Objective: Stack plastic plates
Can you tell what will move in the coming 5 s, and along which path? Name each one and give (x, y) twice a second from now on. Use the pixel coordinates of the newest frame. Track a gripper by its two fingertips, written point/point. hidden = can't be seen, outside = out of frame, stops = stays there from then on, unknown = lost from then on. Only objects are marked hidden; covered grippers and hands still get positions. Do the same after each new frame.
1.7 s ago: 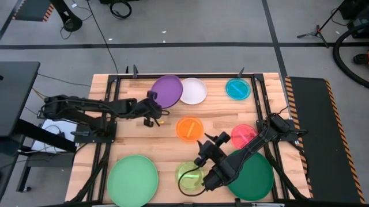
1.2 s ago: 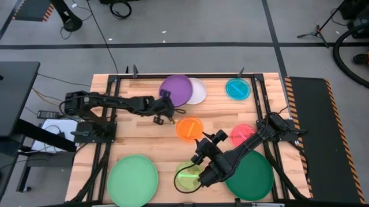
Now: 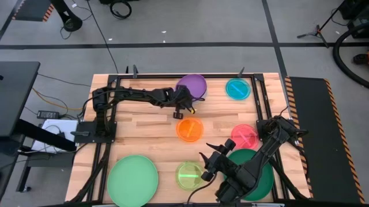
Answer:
purple plate: (191, 88) (193, 93) (191, 88) (184, 88) (182, 89) (183, 92) stops
white plate: (193, 91) (189, 93) (187, 94) (185, 93) (185, 93) hidden hidden hidden hidden hidden hidden
robot's left gripper: (187, 102)/(187, 102) (189, 105)/(189, 106) (186, 100)/(186, 101) (179, 101)/(179, 102) (178, 102)/(177, 103) (178, 105)/(177, 108) (170, 102)/(170, 106) (155, 130)/(155, 130) (146, 170)/(146, 171) (142, 181)/(141, 181) (141, 181)/(141, 181)
robot's right gripper: (200, 152)/(206, 144) (198, 150)/(204, 142) (198, 150)/(204, 141) (196, 151)/(202, 143) (196, 152)/(202, 144) (196, 152)/(202, 144) (196, 152)/(202, 144) (194, 151)/(200, 143) (178, 152)/(184, 143) (177, 154)/(182, 143) (181, 128)/(186, 120)

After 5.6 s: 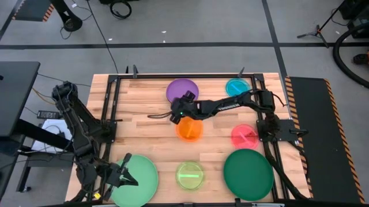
purple plate: (183, 93) (185, 92) (187, 91) (190, 90) (193, 91) (187, 124) (211, 152) (232, 176) (240, 183) (257, 182) (253, 178)
robot's left gripper: (138, 185)/(138, 185) (139, 182)/(139, 182) (143, 177)/(143, 178) (144, 176)/(144, 176) (144, 176)/(144, 176) (144, 176)/(144, 176) (149, 170)/(149, 170) (149, 170)/(149, 170) (156, 161)/(156, 161) (161, 152)/(161, 152) (159, 159)/(159, 159)
robot's right gripper: (172, 107)/(177, 99) (175, 107)/(180, 99) (181, 105)/(187, 99) (183, 102)/(185, 100) (181, 102)/(182, 102) (182, 143)/(182, 142) (194, 175)/(195, 174) (220, 194)/(220, 193) (223, 198)/(224, 197) (242, 191)/(243, 190) (225, 182)/(229, 177)

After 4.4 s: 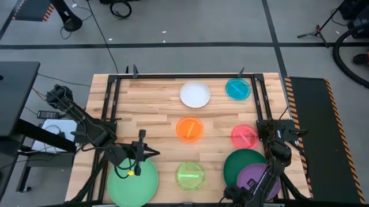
purple plate: (258, 183) (254, 179) (252, 177) (252, 177) (246, 171) (235, 162) (219, 156) (209, 144) (203, 132) (205, 133) (196, 135)
large dark green plate: (248, 175) (248, 175) (248, 175) (248, 175) (243, 171) (233, 164) (217, 160) (208, 149) (203, 139) (204, 139) (199, 141)
translucent pink plate: (244, 137) (244, 137) (244, 137) (244, 137) (244, 134) (243, 128) (242, 125) stops
robot's left gripper: (160, 153)/(160, 153) (161, 154)/(161, 154) (155, 167)/(155, 167) (155, 167)/(155, 167) (154, 169)/(154, 169) (154, 169)/(154, 170) (164, 167)/(162, 175) (178, 165)/(176, 174) (179, 164)/(177, 173) (185, 153)/(183, 161) (186, 153)/(183, 160)
robot's right gripper: (241, 194)/(242, 193) (227, 183)/(231, 179) (223, 185)/(228, 180) (223, 184)/(228, 180) (225, 181)/(228, 178) (229, 178)/(229, 177) (211, 182)/(211, 182) (207, 173)/(207, 173) (206, 160)/(206, 159) (207, 162)/(207, 161) (208, 162)/(208, 162)

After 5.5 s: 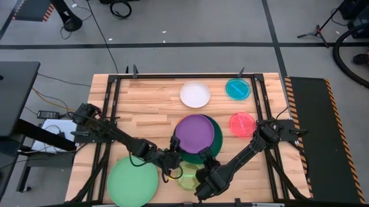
purple plate: (195, 134) (193, 137) (189, 136) (186, 134) (185, 133) (182, 131) (177, 130) (168, 139) (151, 156) (139, 166) (136, 167)
large dark green plate: (198, 139) (198, 138) (194, 138) (190, 138) (188, 138) (184, 135) (179, 134) (167, 145) (147, 162) (134, 172) (130, 177)
robot's left gripper: (186, 151)/(184, 159) (184, 158)/(181, 164) (185, 160)/(182, 167) (187, 155)/(184, 163) (185, 160)/(185, 160) (184, 160)/(184, 160) (178, 153)/(178, 153) (167, 167)/(167, 168) (144, 187)/(144, 187) (132, 197)/(132, 198) (127, 202)/(127, 202)
robot's right gripper: (208, 160)/(208, 159) (207, 158)/(207, 158) (204, 159)/(204, 159) (197, 160)/(196, 160) (196, 160)/(196, 160) (196, 162)/(195, 160) (199, 167)/(198, 158) (202, 172)/(201, 161) stops

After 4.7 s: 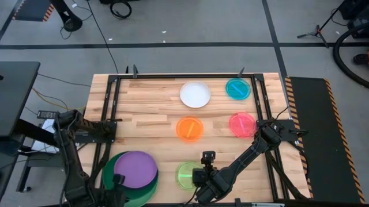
purple plate: (135, 170) (136, 166) (139, 162) (136, 166) (134, 170) (132, 173) (130, 174) stops
translucent lime green plate: (190, 175) (190, 175) (190, 175) (190, 175) (190, 175) (190, 175) (190, 175) (189, 175) (189, 174) (187, 174) (189, 167)
robot's left gripper: (129, 200)/(129, 201) (128, 200)/(128, 201) (132, 197)/(131, 201) (136, 193)/(135, 198) (143, 167)/(143, 171) (138, 170)/(138, 174) (139, 170)/(139, 174) (149, 161)/(149, 164) (161, 156)/(161, 159) (163, 164)/(163, 168) (161, 167)/(161, 171)
robot's right gripper: (202, 171)/(202, 160) (201, 171)/(202, 161) (201, 172)/(201, 161) (201, 173)/(201, 162) (200, 177)/(200, 166) (199, 180)/(199, 168) (196, 194)/(192, 184) (204, 193)/(201, 185) (202, 186)/(198, 178) (201, 180)/(199, 176) (199, 180)/(199, 180)

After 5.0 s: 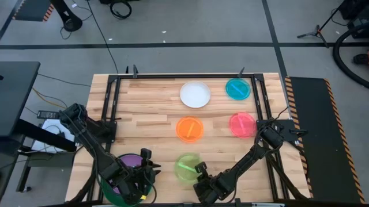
translucent lime green plate: (189, 167) (191, 154) (187, 141) (189, 129) (189, 129) (189, 129) (189, 129) (189, 128) (189, 125) (207, 124) (229, 123)
translucent orange plate: (190, 129) (190, 129) (190, 129) (190, 129) (190, 129) (190, 129) (190, 129) (189, 128) (189, 125) (207, 124) (229, 123)
robot's right gripper: (199, 180)/(199, 180) (196, 165)/(196, 165) (194, 153)/(193, 153) (193, 143)/(193, 142) (194, 143)/(194, 142) (192, 144)/(191, 143) (191, 144)/(190, 140) (192, 143)/(191, 138) (193, 138)/(193, 137) (206, 136)/(206, 136) (226, 136)/(226, 136)

